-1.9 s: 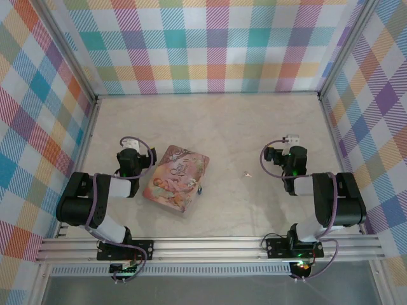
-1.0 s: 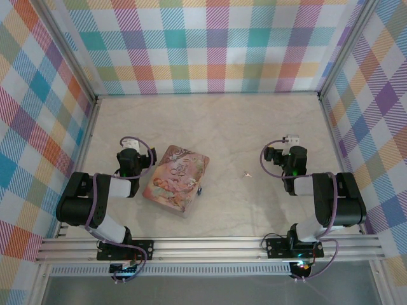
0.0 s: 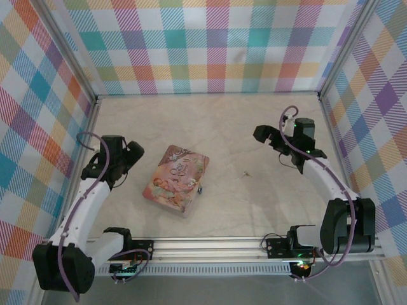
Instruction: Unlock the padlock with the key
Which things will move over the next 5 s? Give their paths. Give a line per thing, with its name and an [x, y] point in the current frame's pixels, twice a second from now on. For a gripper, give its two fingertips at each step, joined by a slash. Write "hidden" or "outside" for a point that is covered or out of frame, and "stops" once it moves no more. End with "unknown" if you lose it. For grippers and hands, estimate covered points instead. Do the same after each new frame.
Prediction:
pink illustrated tin box: [176, 180] [176, 180] [183, 177] [193, 171] [204, 163] [206, 156] [209, 149] stops
small blue padlock: [200, 189] [200, 189] [202, 188] [205, 187] [206, 184] [207, 177] [209, 170] hidden hidden hidden hidden
robot's left gripper: [122, 166]/[137, 150] [137, 199]/[151, 181] [154, 199]/[168, 181] [162, 180]/[179, 165] [176, 155]/[192, 142] [180, 142]/[196, 129] [176, 146]/[192, 133] [165, 150]/[183, 139] [192, 178]/[208, 176] [203, 189]/[220, 189] [203, 189]/[220, 190]
robot's right gripper: [255, 131]/[269, 138] [217, 139]/[231, 143] [195, 148]/[207, 150] [206, 158]/[218, 159] [221, 158]/[233, 160] [223, 148]/[236, 151] [225, 144]/[240, 148] [245, 148]/[260, 153] [247, 162]/[259, 166] [247, 171]/[255, 173] [242, 171]/[250, 172]

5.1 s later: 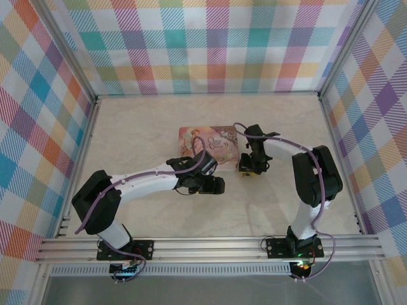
small silver keys: [247, 174] [246, 175] [246, 172] [246, 160] [240, 147] [233, 140] [228, 138] [223, 137] stops
robot's left gripper: [203, 189]/[220, 190] [203, 189]/[220, 189] [201, 187]/[220, 187] [196, 170]/[215, 168] [203, 153]/[218, 150] [216, 142]/[228, 143] [223, 142]/[230, 145] [227, 143]/[231, 145] [228, 145]/[230, 146] [227, 147]/[227, 147] [225, 147]/[225, 147]
robot's right gripper: [243, 171]/[250, 172] [246, 171]/[247, 171] [247, 173]/[247, 173] [249, 156]/[250, 157] [241, 144]/[242, 144] [232, 139]/[232, 139] [227, 138]/[227, 138] stops

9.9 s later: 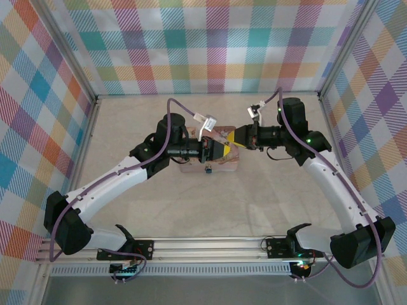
small silver keys: [226, 140] [227, 141] [228, 142] [230, 147] [233, 147] [231, 153] [229, 160] [230, 163] [232, 161] [237, 153] [234, 134]
robot's left gripper: [229, 149]/[229, 150] [229, 150]/[229, 150] [229, 150]/[229, 150] [227, 154]/[227, 154] [225, 159]/[225, 159] [227, 163]/[227, 163] [227, 166]/[227, 166] [227, 166]/[227, 166] [215, 153]/[221, 155] [207, 146]/[217, 145] [203, 138]/[216, 131]
robot's right gripper: [229, 138]/[229, 138] [230, 138]/[230, 138] [231, 139]/[231, 139] [232, 144]/[233, 144] [235, 143]/[238, 145] [234, 151]/[237, 152] [229, 158]/[231, 158] [231, 161]/[231, 161] [234, 159]/[234, 159] [238, 151]/[239, 150] [234, 132]/[234, 132]

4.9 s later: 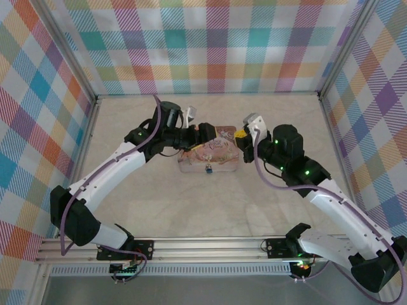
small silver keys: [235, 135] [231, 131] [227, 127] [225, 124] [225, 125] [224, 126] [214, 132] [203, 137] [203, 138] [209, 138] [209, 139]
robot's left gripper: [203, 142]/[216, 135] [210, 127]/[217, 117] [223, 125]/[227, 114] [226, 122]/[228, 115] [227, 120]/[227, 118] [226, 120]/[226, 120] [212, 128]/[212, 128] [200, 136]/[200, 136] [203, 135]/[203, 135] [208, 134]/[208, 134] [209, 134]/[209, 134]
robot's right gripper: [236, 134]/[236, 134] [230, 123]/[231, 122] [228, 123]/[228, 123] [227, 124]/[227, 124] [227, 125]/[227, 125] [225, 136]/[233, 125] [229, 145]/[251, 128] [231, 139]/[246, 137] [224, 137]/[226, 140] [217, 138]/[216, 139] [211, 139]/[210, 140]

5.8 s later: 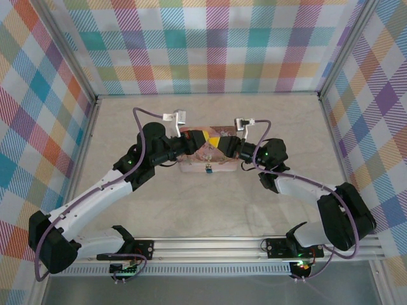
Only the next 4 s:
small silver keys: [209, 140] [209, 142] [211, 143] [215, 146] [219, 148] [218, 150] [218, 150] [218, 148] [219, 146]
robot's left gripper: [207, 134]/[208, 134] [208, 135]/[208, 135] [208, 137]/[208, 137] [206, 134]/[214, 132] [216, 145]/[220, 144] [217, 147]/[218, 147] [217, 145]/[217, 145] [217, 142]/[217, 142] [217, 142]/[217, 142]
robot's right gripper: [211, 139]/[211, 139] [213, 141]/[213, 141] [214, 142]/[214, 142] [217, 146]/[217, 146] [221, 150]/[221, 150] [222, 151]/[222, 151] [223, 150]/[225, 148] [228, 144]/[230, 144] [221, 147]/[222, 146]

